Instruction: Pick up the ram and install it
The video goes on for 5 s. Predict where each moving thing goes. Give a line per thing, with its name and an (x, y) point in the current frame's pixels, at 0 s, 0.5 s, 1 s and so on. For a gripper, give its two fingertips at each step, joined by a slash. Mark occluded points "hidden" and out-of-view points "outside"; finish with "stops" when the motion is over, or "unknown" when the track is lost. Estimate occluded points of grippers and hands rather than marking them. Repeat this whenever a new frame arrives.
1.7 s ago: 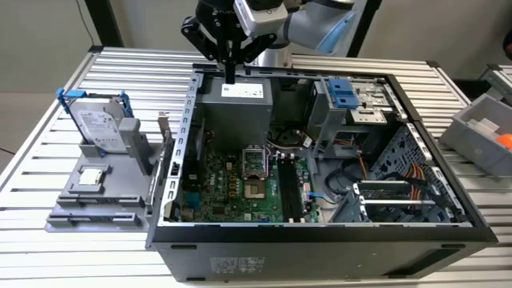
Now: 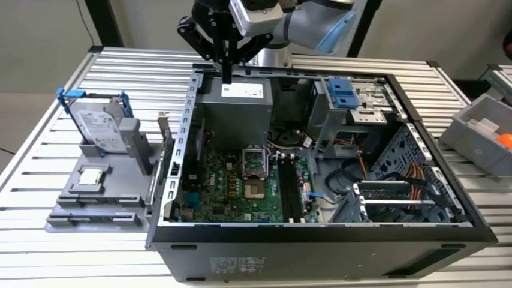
gripper: (228, 81)/(228, 81) (224, 81)/(224, 81) (220, 81)/(220, 81) (218, 81)/(218, 81) (216, 80)/(216, 80) (213, 80)/(213, 80) (211, 80)/(211, 80) (210, 80)/(210, 80) (207, 80)/(207, 80) (204, 80)/(204, 80) (202, 80)/(202, 80)

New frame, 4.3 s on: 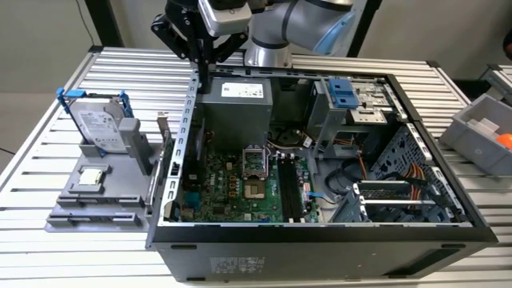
gripper: (205, 80)/(205, 80) (203, 80)/(203, 80) (200, 80)/(200, 80) (197, 80)/(197, 80) (195, 80)/(195, 80) (192, 80)/(192, 80) (189, 80)/(189, 80) (186, 80)/(186, 80) (182, 79)/(182, 79) (179, 79)/(179, 79) (175, 79)/(175, 79)

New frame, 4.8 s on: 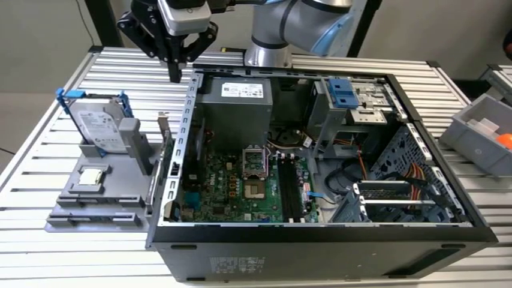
gripper: (177, 79)/(177, 79) (174, 79)/(174, 79) (170, 79)/(170, 79) (167, 79)/(167, 79) (163, 79)/(163, 79) (160, 79)/(160, 79) (156, 79)/(156, 79) (153, 78)/(153, 78) (148, 78)/(148, 78) (143, 78)/(143, 78) (139, 78)/(139, 78)

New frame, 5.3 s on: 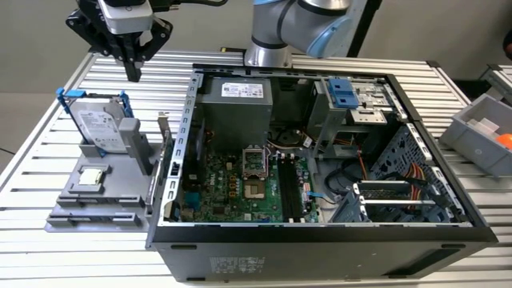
gripper: (136, 78)/(136, 78) (132, 78)/(132, 78) (128, 78)/(128, 78) (124, 78)/(124, 78) (121, 78)/(121, 78) (117, 77)/(117, 77) (113, 77)/(113, 77) (110, 77)/(110, 77) stops

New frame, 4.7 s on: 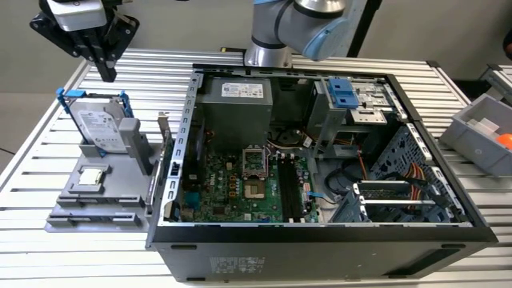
gripper: (110, 78)/(110, 78) (107, 78)/(107, 78) (103, 78)/(103, 78) (99, 78)/(99, 78) (96, 78)/(96, 78) (92, 78)/(92, 78) (89, 79)/(89, 79) (87, 79)/(87, 79) (85, 79)/(85, 79) (82, 79)/(82, 79) (80, 79)/(80, 79)

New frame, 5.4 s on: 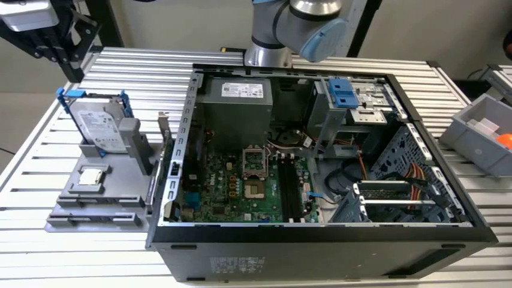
gripper: (77, 79)/(77, 79) (77, 79)/(77, 79) (76, 79)/(76, 79) (76, 80)/(76, 80) (74, 82)/(74, 82) (73, 84)/(73, 84) (72, 87)/(72, 87) (70, 89)/(70, 89) (69, 91)/(69, 91) (67, 93)/(67, 93) (65, 95)/(65, 95)

